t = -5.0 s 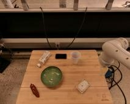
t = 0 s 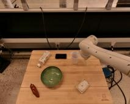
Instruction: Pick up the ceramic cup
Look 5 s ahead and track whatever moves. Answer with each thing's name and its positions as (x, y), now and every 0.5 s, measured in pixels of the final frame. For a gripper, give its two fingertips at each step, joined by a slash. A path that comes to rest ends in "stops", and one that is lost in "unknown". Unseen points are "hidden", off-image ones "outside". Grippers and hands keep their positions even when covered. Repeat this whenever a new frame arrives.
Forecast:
translucent white cup: (75, 58) (76, 57) (76, 57) (77, 57) (77, 57) (78, 57) (77, 57) (76, 58) (76, 58) (75, 57) (76, 55)
robot's right gripper: (86, 66)/(78, 55) (86, 67)/(78, 57) (86, 68)/(78, 58) (87, 69)/(78, 59) (88, 69)/(79, 60) (88, 69)/(79, 59) (84, 67)/(75, 58) (81, 66)/(75, 60) (78, 62)/(77, 62) (79, 61)/(78, 60) (79, 59)/(79, 59)

